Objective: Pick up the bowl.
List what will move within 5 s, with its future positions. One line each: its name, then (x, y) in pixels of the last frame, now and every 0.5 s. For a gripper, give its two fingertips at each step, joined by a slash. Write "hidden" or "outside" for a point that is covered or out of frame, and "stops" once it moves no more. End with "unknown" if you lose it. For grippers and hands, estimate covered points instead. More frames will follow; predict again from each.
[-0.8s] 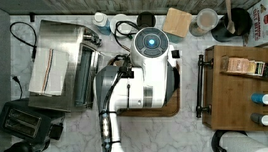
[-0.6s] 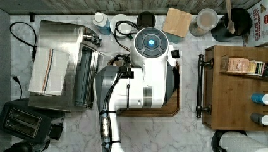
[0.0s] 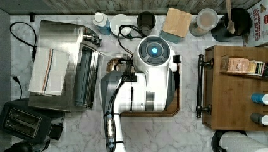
black bowl: hidden (163, 79) (163, 79) (163, 79) (163, 79) (163, 79) (164, 81) (165, 81) (165, 79) (160, 80) (143, 82)
gripper: (149, 75)/(146, 72) (162, 96)/(160, 92) (182, 102)/(175, 86) (180, 109)/(173, 92) (179, 106)/(172, 90) (181, 106)/(176, 90) (179, 106)/(174, 91) (177, 103)/(174, 94) (178, 95)/(177, 92) (172, 99)/(171, 96) (163, 96)/(160, 94)

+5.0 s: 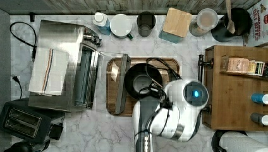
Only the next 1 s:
black bowl: (143, 82) (137, 65) (135, 60)
gripper: (163, 96)/(160, 94) (159, 74)/(155, 72) (157, 69)/(153, 68)

